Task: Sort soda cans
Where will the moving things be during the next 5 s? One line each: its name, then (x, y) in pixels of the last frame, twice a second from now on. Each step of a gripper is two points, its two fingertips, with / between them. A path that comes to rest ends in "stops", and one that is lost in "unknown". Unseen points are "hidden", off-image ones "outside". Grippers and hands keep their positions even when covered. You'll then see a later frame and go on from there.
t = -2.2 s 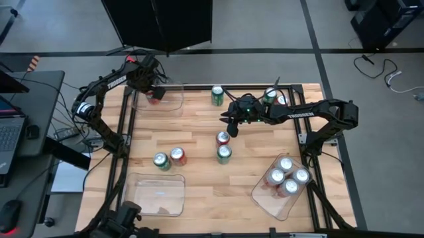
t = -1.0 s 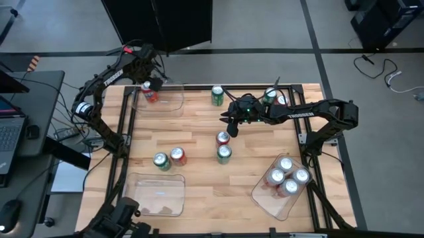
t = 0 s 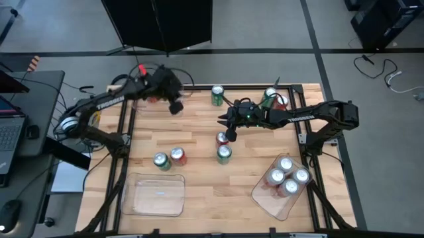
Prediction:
robot's left gripper: (182, 96)/(182, 97) (181, 128)/(182, 128) (179, 142)/(180, 149) (176, 149)/(179, 163) (175, 145)/(178, 159) (175, 145)/(178, 158) (177, 146)/(180, 160) (178, 145)/(181, 158) (176, 148)/(178, 159) (174, 126)/(179, 136) (150, 97)/(158, 105)
robot's right gripper: (217, 122)/(218, 119) (215, 137)/(216, 133) stops

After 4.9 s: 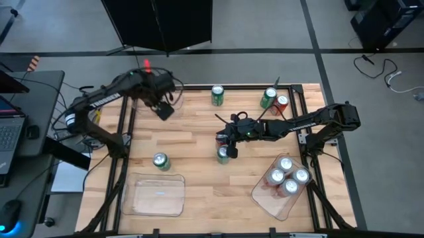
robot's left gripper: (154, 100)/(162, 108) (141, 95)/(150, 101) (142, 99)/(151, 104) (140, 98)/(151, 106) (139, 96)/(149, 105) (142, 86)/(152, 96) (154, 120)/(156, 127) (159, 150)/(160, 156) (166, 150)/(169, 162) (160, 150)/(164, 165) (156, 152)/(159, 166)

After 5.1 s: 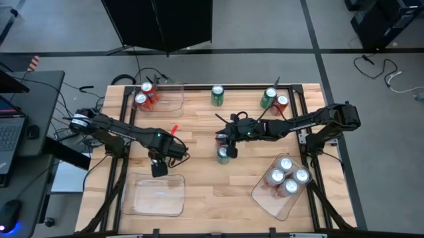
green soda can: (161, 161) (166, 159) (167, 175) hidden hidden (135, 187) hidden (135, 187) stops
robot's left gripper: (157, 152)/(159, 165) (162, 148)/(162, 162) (149, 173)/(150, 187) (131, 176)/(133, 190) (132, 177)/(132, 190) (127, 177)/(128, 193) (127, 184)/(129, 200) (152, 177)/(154, 194) (175, 157)/(178, 166) (184, 148)/(184, 148) (177, 140)/(177, 140)
robot's right gripper: (215, 139)/(216, 135) (215, 139)/(216, 135) (216, 140)/(217, 135) (216, 140)/(217, 135) (216, 139)/(216, 135) (215, 139)/(216, 134) (214, 138)/(215, 133) (213, 139)/(214, 131) (219, 142)/(221, 131) stops

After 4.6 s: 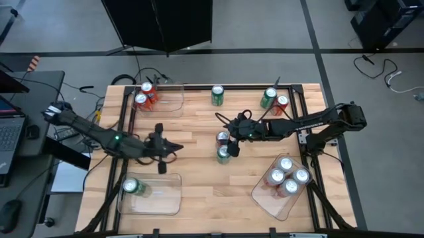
red soda can: (150, 93) (150, 93) (150, 93) (150, 93) (150, 93) (150, 93) (162, 97) (174, 103) (180, 108) stops
red soda can: (144, 102) (144, 102) (144, 102) (144, 102) (144, 102) (144, 102) (154, 107) (166, 113) (174, 117) stops
red soda can: (223, 139) (223, 139) (221, 137) (214, 128) (193, 109) (177, 100) (182, 108) (189, 116) (193, 118) (194, 115) (196, 112)
clear plastic bin: (158, 100) (158, 100) (158, 100) (158, 100) (158, 100) (158, 100) (169, 107) (182, 114) (191, 120) stops
robot's left gripper: (183, 146)/(183, 146) (177, 138)/(177, 138) (176, 132)/(176, 132) (176, 131)/(176, 132) (172, 130)/(172, 130) (166, 130)/(166, 130) stops
robot's right gripper: (219, 141)/(223, 129) (218, 144)/(222, 132) (218, 138)/(221, 129) (211, 129)/(214, 121) (188, 109)/(192, 99) (165, 94)/(169, 85) (176, 106)/(180, 98) (177, 118)/(181, 109) (182, 115)/(186, 107) (184, 112)/(189, 104) (185, 108)/(191, 100)

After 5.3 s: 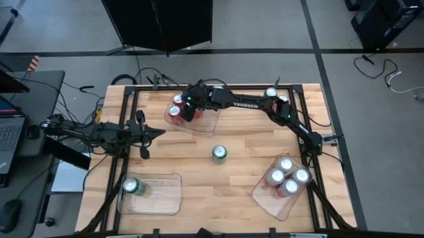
red soda can: (280, 106) (280, 106) (280, 106) (280, 106) (280, 106) (279, 106) (279, 107) (269, 109) (244, 115) (199, 116) (191, 118)
robot's right gripper: (186, 105)/(192, 98) (187, 105)/(194, 95) (197, 100)/(201, 90) (251, 92)/(252, 92) (271, 111)/(275, 107) (274, 105)/(286, 96) (273, 106)/(285, 97) (271, 112)/(279, 105) (244, 117)/(251, 108) (203, 116)/(206, 104) (194, 119)/(197, 108)

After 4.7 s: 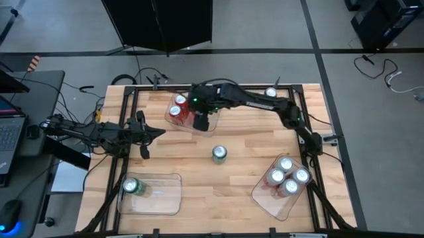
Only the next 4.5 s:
red soda can: (182, 104) (182, 104) (182, 104) (182, 104) (182, 104) (182, 104) (171, 103) (165, 102) (165, 102) (159, 99)
red soda can: (177, 115) (177, 115) (177, 115) (177, 115) (177, 115) (177, 115) (166, 114) (160, 113) (160, 113) (155, 110)
red soda can: hidden hidden hidden hidden (197, 108) (197, 108) (187, 106) (180, 104) (180, 104) (174, 100)
red soda can: (191, 118) (190, 119) (190, 119) (190, 119) (190, 119) (190, 119) (179, 116) (173, 115) (173, 115) (168, 111)
clear plastic bin: (193, 114) (193, 114) (193, 114) (193, 114) (193, 114) (193, 114) (182, 112) (175, 111) (175, 111) (169, 107)
robot's left gripper: (166, 131)/(166, 131) (167, 133)/(167, 133) (168, 133)/(168, 133) (168, 133)/(168, 133) (167, 133)/(168, 133) (168, 136)/(168, 136) (171, 138)/(171, 138) (185, 134)/(185, 134) (205, 127)/(205, 127) (201, 110)/(201, 110)
robot's right gripper: (195, 118)/(198, 107) (195, 121)/(197, 111) (193, 122)/(196, 111) (191, 124)/(194, 110) (211, 117)/(211, 113) (223, 114)/(223, 114) (204, 108)/(204, 108) (210, 97)/(210, 97) (225, 103)/(225, 103) (231, 107)/(231, 107)

